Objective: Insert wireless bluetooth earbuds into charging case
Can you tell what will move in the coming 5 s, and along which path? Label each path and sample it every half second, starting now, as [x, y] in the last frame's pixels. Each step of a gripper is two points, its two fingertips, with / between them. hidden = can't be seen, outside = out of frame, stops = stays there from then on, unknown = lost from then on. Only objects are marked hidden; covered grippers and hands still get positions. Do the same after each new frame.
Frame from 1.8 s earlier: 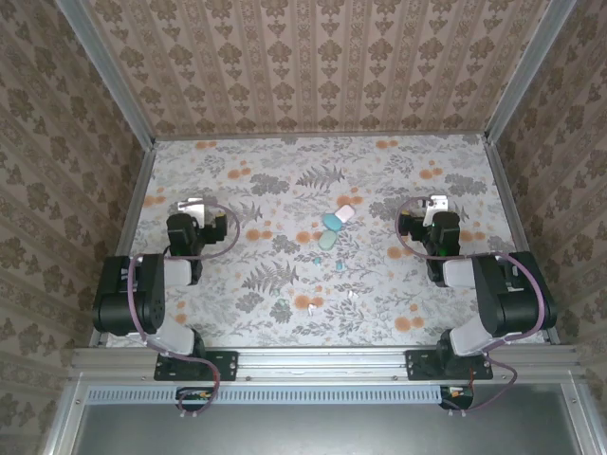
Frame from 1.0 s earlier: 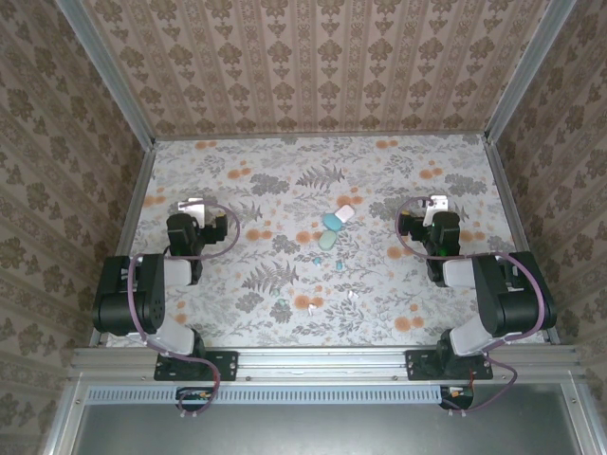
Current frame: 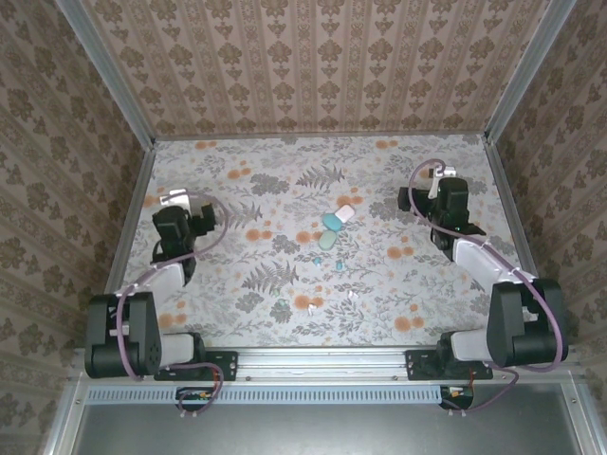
white charging case: [345, 213] [345, 213] [345, 213] [345, 213] [353, 220] [370, 231] [366, 237] [364, 237] [366, 240] [368, 246] [369, 250]
robot's left gripper: [169, 211]/[203, 204] [194, 211]/[222, 201] [218, 214]/[245, 207] [208, 220]/[237, 213] [206, 222]/[235, 214] [210, 225]/[239, 217] [216, 220]/[245, 213] [218, 220]/[246, 213] [216, 219]/[245, 212] [219, 219]/[248, 212] [221, 217]/[250, 211]
robot's right gripper: [406, 190]/[439, 192] [374, 195]/[392, 196] [335, 211]/[350, 211] [335, 201]/[351, 200] [343, 210]/[358, 207] [364, 225]/[381, 225] [356, 231]/[373, 236] [359, 212]/[377, 214] [362, 226]/[379, 224] [371, 238]/[389, 237] [369, 239]/[386, 230]

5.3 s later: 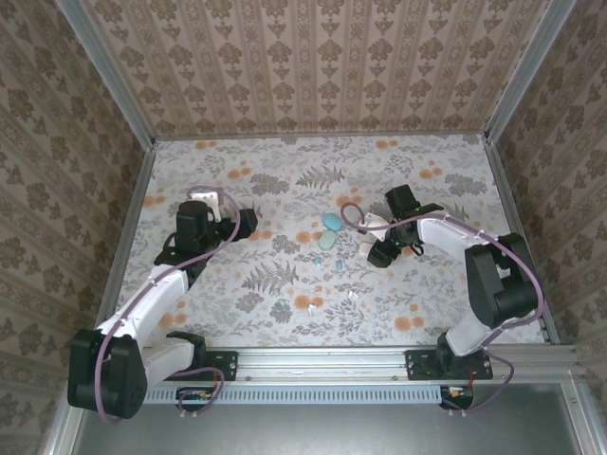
white charging case: [369, 250] [368, 247] [363, 237] [358, 227] [339, 211] [335, 199] [335, 196] [334, 195] [332, 188] [328, 183] [328, 180]
robot's left gripper: [222, 216]/[251, 211] [221, 216]/[250, 211] [220, 216]/[250, 210] [235, 212]/[261, 207] [311, 183]/[328, 188] [324, 193]/[336, 198] [331, 196]/[339, 199] [334, 197]/[339, 200] [323, 191]/[327, 194] [327, 183]/[329, 188] [327, 179]/[330, 184]
robot's right gripper: [371, 259]/[380, 242] [367, 255]/[372, 238] [366, 254]/[369, 242] [353, 235]/[356, 222] [335, 220]/[338, 204] [333, 209]/[338, 194] [332, 206]/[338, 191] [331, 206]/[336, 191] [346, 190]/[358, 169] [345, 173]/[349, 166] [338, 182]/[342, 177]

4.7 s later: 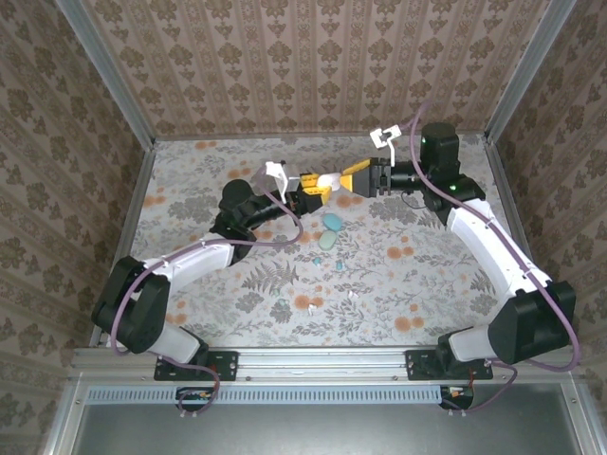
white charging case: [328, 182] [328, 179] [328, 179] [329, 178] [323, 177] [304, 179] [281, 194] [264, 200] [260, 202] [264, 202] [268, 202]
robot's left gripper: [328, 181]/[330, 186] [328, 179]/[330, 184] [328, 178]/[330, 183] [329, 181]/[331, 186] [325, 179]/[328, 184] [301, 180]/[304, 185] [280, 198]/[284, 203] [262, 206]/[267, 210] [259, 207]/[264, 211] [261, 207]/[266, 211] [268, 208]/[273, 212]
robot's right gripper: [341, 180]/[344, 174] [337, 182]/[342, 178] [336, 174]/[342, 171] [336, 164]/[344, 161] [337, 157]/[345, 156] [371, 184]/[381, 186] [347, 275]/[361, 270] [346, 297]/[358, 287] [347, 300]/[358, 291] [351, 295]/[358, 290] [371, 272]/[381, 271]

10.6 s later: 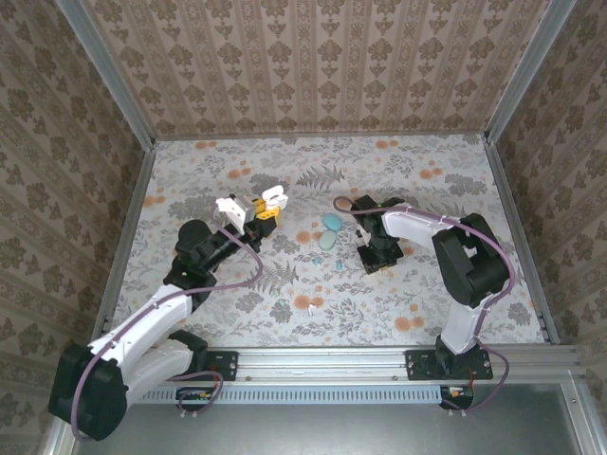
white charging case: [275, 198] [299, 196] [324, 190] [326, 187] [326, 185] stops
robot's left gripper: [274, 202]/[278, 206] [298, 200]/[301, 204] [324, 194]/[327, 198] [327, 191]/[330, 195] stops
robot's right gripper: [372, 271]/[380, 269] [362, 217]/[371, 214] [341, 176]/[350, 173] [332, 174]/[341, 171] [330, 177]/[339, 174] [329, 179]/[337, 176] [327, 183]/[336, 179] [322, 185]/[335, 180] [325, 182]/[339, 178] stops

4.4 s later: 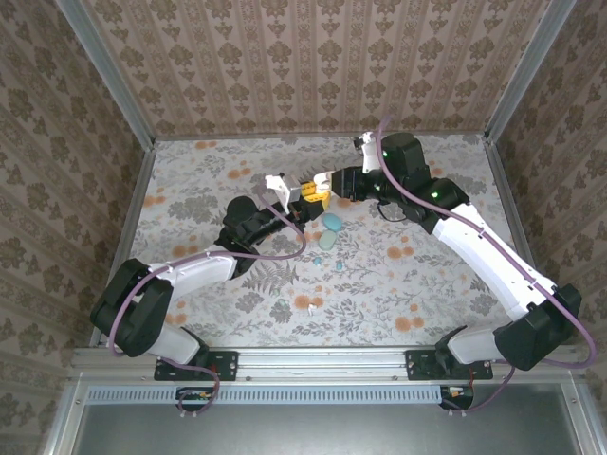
white charging case: [325, 183] [324, 182] [317, 185] [275, 191] [241, 201] [236, 205] [235, 206] [234, 207] [234, 207] [257, 204] [281, 202]
white earbud: hidden hidden [322, 188] [283, 192] [249, 201] [243, 205] [242, 206] [242, 207] [242, 207] [265, 205] [288, 203]
robot's left gripper: [326, 187]/[329, 191] [325, 187]/[329, 191] [322, 186]/[325, 191] [280, 197]/[284, 202] [235, 208]/[241, 211] [235, 211]/[240, 214] [235, 212]/[240, 215] [234, 212]/[239, 215] [234, 212]/[239, 215] [234, 212]/[240, 215] [272, 209]/[276, 213]
robot's right gripper: [330, 179]/[339, 177] [330, 180]/[337, 179] [335, 177]/[349, 175] [349, 219]/[365, 221] [313, 293]/[331, 294] [306, 300]/[323, 300] [302, 303]/[316, 303] [305, 306]/[319, 306] [307, 308]/[319, 308] [310, 303]/[319, 302] [337, 215]/[345, 217]

